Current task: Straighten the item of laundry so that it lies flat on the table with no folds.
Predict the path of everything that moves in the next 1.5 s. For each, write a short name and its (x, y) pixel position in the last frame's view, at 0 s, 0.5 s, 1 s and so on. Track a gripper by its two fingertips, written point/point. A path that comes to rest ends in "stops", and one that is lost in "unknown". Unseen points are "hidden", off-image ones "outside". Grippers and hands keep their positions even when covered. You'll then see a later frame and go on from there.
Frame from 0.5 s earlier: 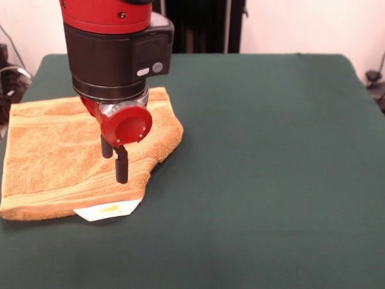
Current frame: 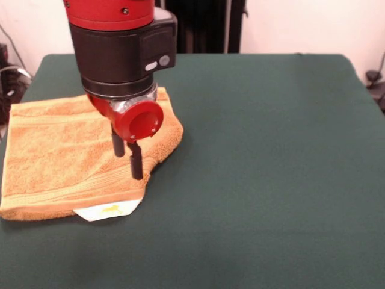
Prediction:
gripper: (132, 174)/(119, 157) (158, 167)/(144, 151) (174, 171)/(158, 155) (173, 175)/(158, 159)

